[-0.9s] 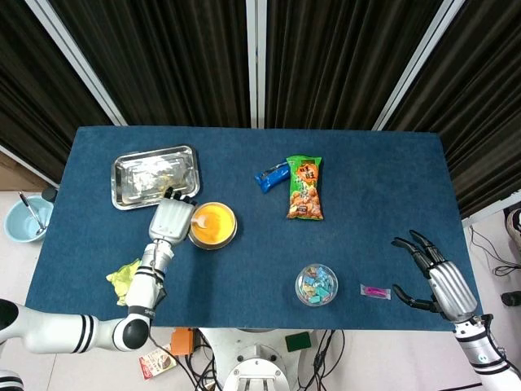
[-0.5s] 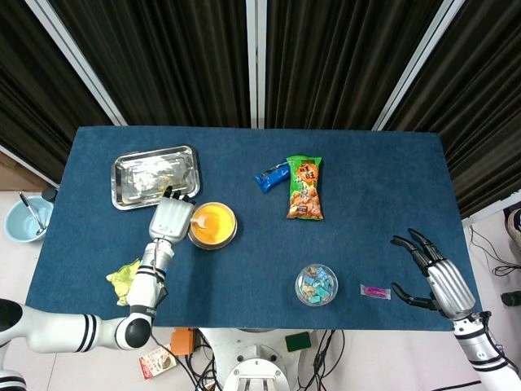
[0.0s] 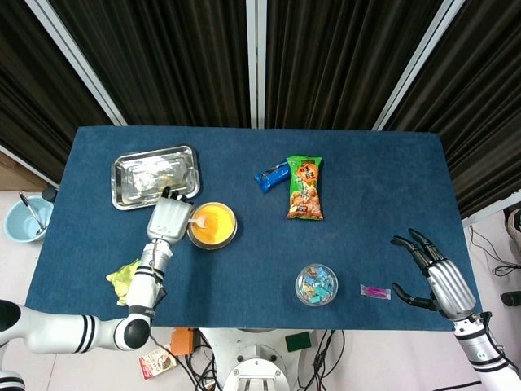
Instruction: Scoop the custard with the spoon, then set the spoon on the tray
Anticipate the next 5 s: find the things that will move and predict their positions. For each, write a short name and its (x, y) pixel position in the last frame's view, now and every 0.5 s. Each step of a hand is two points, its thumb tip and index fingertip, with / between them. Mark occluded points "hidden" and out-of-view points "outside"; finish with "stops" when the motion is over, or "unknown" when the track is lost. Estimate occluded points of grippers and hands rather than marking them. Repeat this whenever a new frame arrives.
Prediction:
left robot hand: (187, 218)/(193, 203) (188, 218)/(194, 203) (189, 217)/(196, 203) (191, 215)/(196, 201) (195, 213)/(199, 199) (201, 221)/(204, 206) (192, 217)/(199, 204) (187, 212)/(193, 198) (190, 211)/(196, 196) (198, 218)/(204, 203) (194, 218)/(202, 203)

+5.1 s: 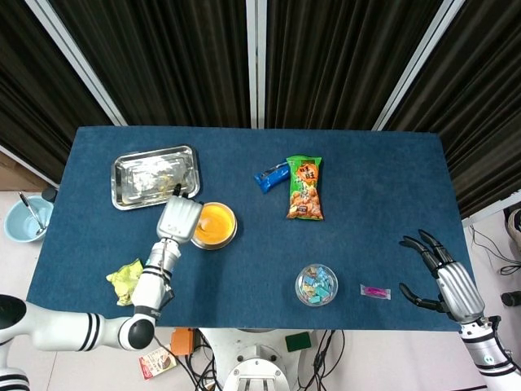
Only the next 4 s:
white plastic spoon: (194, 222) (186, 214) (186, 213) hidden hidden (173, 189) (147, 182) (144, 194) (144, 194)
left robot hand: (193, 218)/(202, 204) (183, 212)/(190, 196) (187, 211)/(192, 196) (198, 215)/(204, 200) (202, 217)/(207, 202) (174, 200)/(176, 184) (140, 187)/(140, 175) (136, 197)/(135, 178) (102, 203)/(99, 173)
right robot hand: (401, 284)/(399, 243) (400, 284)/(399, 243) (401, 285)/(401, 243) (403, 285)/(402, 243) (401, 284)/(401, 242) (401, 283)/(400, 241) (398, 280)/(398, 239) (394, 277)/(394, 236) (417, 273)/(421, 231)

